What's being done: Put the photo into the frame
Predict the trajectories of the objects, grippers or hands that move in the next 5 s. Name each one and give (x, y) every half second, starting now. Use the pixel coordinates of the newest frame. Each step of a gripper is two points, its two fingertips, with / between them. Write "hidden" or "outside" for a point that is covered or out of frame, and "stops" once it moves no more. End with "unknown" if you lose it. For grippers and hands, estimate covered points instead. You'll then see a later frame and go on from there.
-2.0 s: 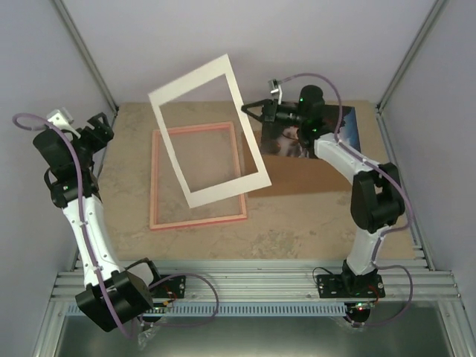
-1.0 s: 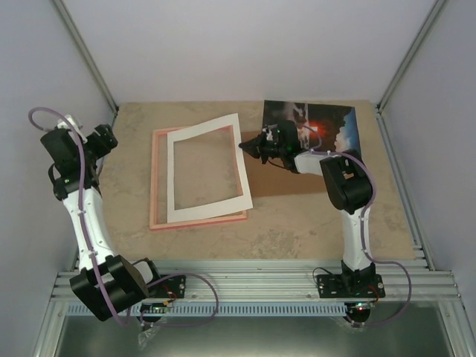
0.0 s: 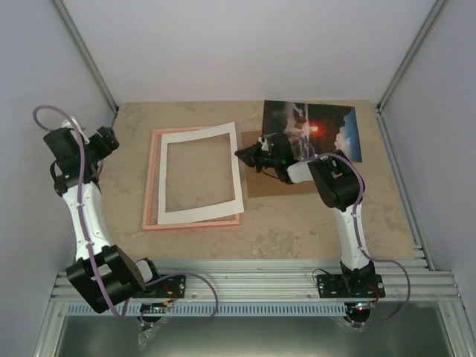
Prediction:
robot's left gripper: (89, 144)/(111, 130) (90, 145)/(112, 131) (90, 145)/(112, 131) (91, 145)/(112, 132) (92, 146)/(113, 133) (93, 150)/(115, 137) (103, 161)/(123, 152) (111, 171)/(129, 164) (112, 175)/(131, 168) (124, 171)/(144, 167) (192, 139)/(210, 144)
robot's right gripper: (236, 154)/(236, 154) (233, 154)/(233, 155) (229, 156)/(229, 157) (228, 153)/(228, 154) (222, 152)/(230, 159) (223, 150)/(236, 155) (233, 161)/(243, 160) (234, 174)/(242, 171) (231, 178)/(241, 173) (233, 184)/(242, 178) (280, 140)/(292, 136)

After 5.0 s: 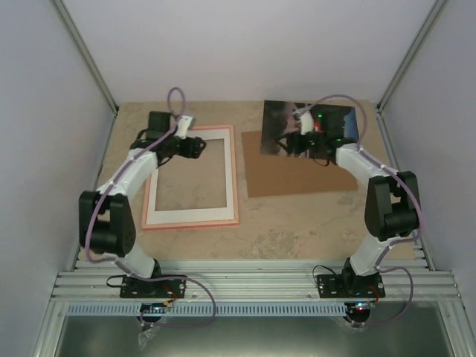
sunset photo print: (311, 130) (311, 130) (311, 130) (312, 129) (315, 128) (315, 129) (318, 128) (324, 123) (325, 120) (316, 117) (275, 141)
robot's left gripper: (188, 140)/(206, 145) (241, 137)/(256, 144) (255, 140)/(270, 143) (262, 143)/(276, 146) (263, 144)/(276, 147) (263, 144)/(276, 148) (261, 137)/(280, 145) (272, 111)/(291, 133) (299, 121)/(312, 143) (301, 126)/(301, 126) (241, 131)/(241, 131)
robot's right gripper: (276, 141)/(288, 136) (345, 139)/(360, 143) (358, 149)/(372, 158) (354, 146)/(363, 155) (350, 142)/(354, 154) (350, 145)/(352, 152) (360, 134)/(361, 135) (362, 110)/(362, 110) (347, 107)/(347, 107) (346, 100)/(351, 105) (357, 86)/(373, 88)

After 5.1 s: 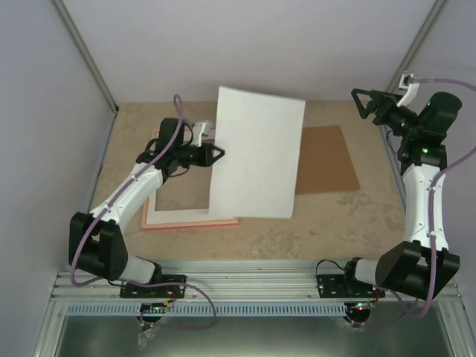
sunset photo print: (257, 154) (228, 163) (200, 172) (196, 171) (193, 172) (192, 172) stops
robot's left gripper: (224, 153)/(224, 153) (187, 166)/(187, 166) (169, 166)/(169, 166) (164, 164)/(164, 164) (163, 163)/(163, 163) (165, 165)/(165, 165) (163, 166)/(167, 167) (145, 157)/(168, 161) (159, 147)/(183, 155) (224, 145)/(244, 156) (245, 161)/(266, 166)
robot's right gripper: (354, 91)/(371, 93) (344, 101)/(361, 103) (343, 106)/(360, 107) (343, 106)/(360, 108) (343, 107)/(360, 108) (342, 108)/(359, 110) (342, 108)/(359, 110) (342, 108)/(359, 110) (338, 114)/(356, 114) (331, 142)/(350, 141) (346, 157)/(365, 162)

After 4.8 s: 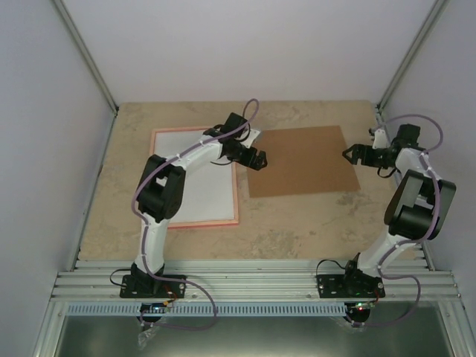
brown backing board: (299, 161) (299, 161) (299, 161) (298, 161) (279, 161) (269, 169) (269, 169) (269, 169) (270, 166) (275, 139) (285, 75)
robot's left gripper: (246, 158)/(266, 165) (239, 164)/(261, 164) (245, 164)/(266, 161) (247, 165)/(265, 161) (225, 161)/(243, 158) (215, 163)/(236, 166) (246, 182)/(254, 208) (255, 194)/(255, 214) (257, 192)/(257, 200) (266, 167)/(266, 167) (250, 95)/(250, 95)
robot's right gripper: (344, 154)/(362, 157) (344, 165)/(361, 170) (341, 163)/(355, 169) (342, 164)/(354, 169) (322, 169)/(333, 173) (316, 172)/(326, 176) (320, 173)/(331, 177) (331, 168)/(342, 174) (339, 165)/(350, 170) (355, 147)/(369, 150) (364, 125)/(380, 123)

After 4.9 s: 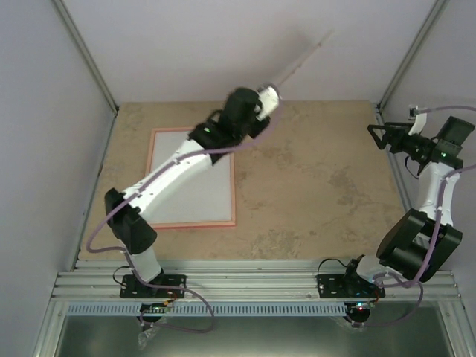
pink wooden picture frame: (189, 176) (189, 176) (189, 176) (189, 176) (189, 176) (213, 172) (239, 165) (243, 166) (269, 169) (282, 171) (282, 171)
sunset photo print: (189, 176) (189, 176) (189, 176) (189, 176) (189, 176) (213, 172) (239, 165) (243, 166) (269, 169) (282, 171) (282, 171)
brown backing board: (286, 77) (281, 63) (284, 74) (291, 92) (298, 109) (301, 113) (305, 116) (306, 121) (299, 137) (293, 151) (287, 163)
robot's left gripper: (258, 105)/(259, 105) (232, 80)/(232, 80) (229, 89)/(229, 89) (178, 111)/(193, 106) (125, 176)/(142, 168) (151, 181)/(161, 178) (191, 177)/(200, 177) (185, 149)/(197, 148) (218, 144)/(228, 145) (210, 133)/(222, 134) (206, 155)/(219, 155)
robot's right gripper: (369, 127)/(385, 124) (325, 108)/(332, 105) (321, 88)/(321, 88) (327, 100)/(327, 100) (329, 114)/(329, 115) (334, 116)/(334, 116) (334, 120)/(334, 120) (335, 124)/(336, 124) (331, 137)/(331, 138) (319, 146)/(319, 147) (316, 156)/(316, 157)

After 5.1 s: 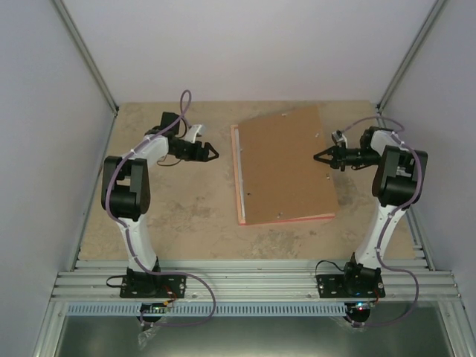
pink wooden picture frame: (282, 171) (282, 170) (281, 168) (277, 171) (269, 181) (268, 181) (265, 181) (264, 182) (263, 182) (257, 183) (250, 184)
sunset photo print: (282, 171) (282, 170) (281, 168) (277, 171) (269, 181) (268, 181) (265, 181) (265, 181) hidden hidden hidden
brown backing board: (286, 165) (284, 164) (282, 163) (276, 167) (270, 177) (270, 177) (266, 178) (265, 179) (263, 181) (257, 182) (250, 184)
robot's left gripper: (205, 155)/(218, 156) (205, 158)/(219, 159) (209, 166)/(223, 167) (209, 171)/(223, 171) (200, 170)/(214, 169) (198, 167)/(212, 167) (197, 168)/(211, 168) (196, 166)/(211, 166) (192, 165)/(208, 165) (194, 170)/(206, 171) (195, 173)/(205, 174)
robot's right gripper: (314, 158)/(314, 158) (311, 157)/(311, 158) (309, 156)/(309, 157) (302, 163)/(302, 164) (298, 170)/(298, 172) (295, 166)/(301, 169) (290, 169)/(302, 172) (292, 168)/(304, 170) (292, 167)/(308, 167) (295, 173)/(306, 172) (286, 181)/(294, 181)

